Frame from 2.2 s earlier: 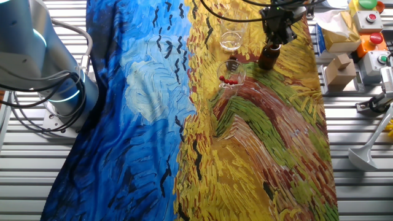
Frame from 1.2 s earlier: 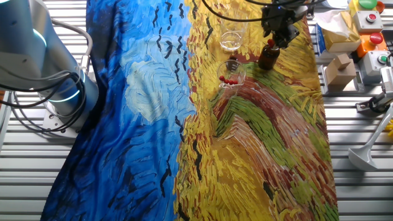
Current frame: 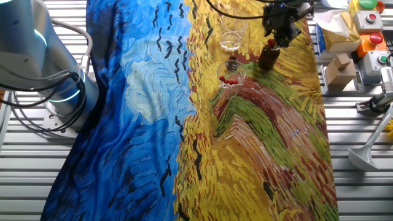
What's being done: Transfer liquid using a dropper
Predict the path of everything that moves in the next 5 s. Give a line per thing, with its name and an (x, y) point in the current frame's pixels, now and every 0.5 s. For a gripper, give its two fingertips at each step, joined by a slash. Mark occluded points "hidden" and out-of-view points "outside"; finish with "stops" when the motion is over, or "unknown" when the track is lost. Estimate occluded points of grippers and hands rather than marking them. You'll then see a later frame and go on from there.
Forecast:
dropper with red bulb: (270, 51) (270, 51) (270, 51) (270, 51) (270, 50) (270, 48) (271, 42) (272, 37) (271, 34) stops
gripper: (267, 38)/(274, 47) (265, 40)/(272, 50) (264, 41)/(271, 51) (266, 44)/(269, 48) (267, 45)/(269, 47) (268, 43)/(269, 45) (269, 37)/(271, 39) (270, 30)/(271, 32) (269, 26)/(270, 28) stops

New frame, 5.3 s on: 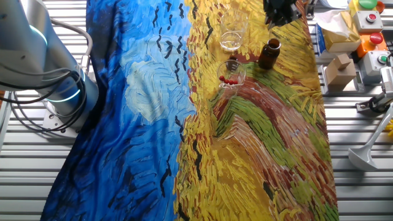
dropper with red bulb: (271, 31) (271, 31) (271, 32) (271, 33) (271, 33) (269, 30) (266, 29) (266, 29) (265, 27) (258, 19) (251, 14)
gripper: (268, 25)/(269, 27) (268, 26)/(269, 28) (268, 26)/(269, 28) (268, 26)/(269, 28) (268, 27)/(269, 28) (265, 22)/(267, 24) (261, 23)/(262, 25) (261, 23)/(263, 25) (261, 21)/(263, 23) (255, 10)/(256, 12) (249, 7)/(250, 9)

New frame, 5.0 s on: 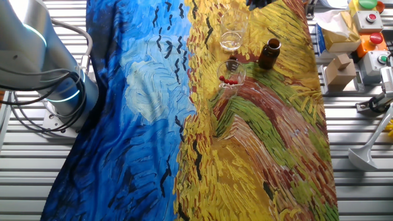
dropper with red bulb: (251, 14) (250, 14) (241, 11) (235, 13) (235, 13) (234, 13) (233, 18) (233, 18) (233, 18) (232, 15) (232, 14)
gripper: (249, 7)/(250, 9) (249, 7)/(250, 9) (238, 5)/(239, 7) (234, 6)/(235, 7) (234, 6)/(235, 7) (233, 5)/(234, 7) (232, 12)/(233, 14) stops

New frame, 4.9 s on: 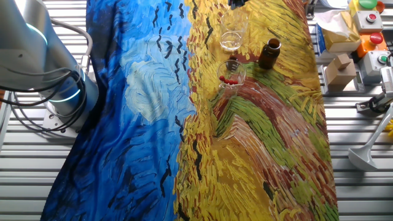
dropper with red bulb: (232, 14) (232, 17) (232, 20) (232, 23) (232, 26) stops
gripper: (231, 9)/(232, 10) (231, 11)/(232, 13) (231, 11)/(233, 13) (232, 17)/(233, 19) (232, 21)/(233, 23) stops

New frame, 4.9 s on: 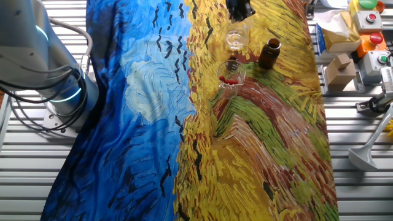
gripper: (232, 21)/(233, 23) (231, 21)/(233, 24) (230, 21)/(233, 26) (229, 21)/(233, 25) (229, 20)/(233, 25) (229, 21)/(232, 26) (227, 22)/(230, 26) (228, 23)/(229, 25) (228, 24)/(228, 24) (228, 19)/(228, 20) (227, 17)/(227, 17)

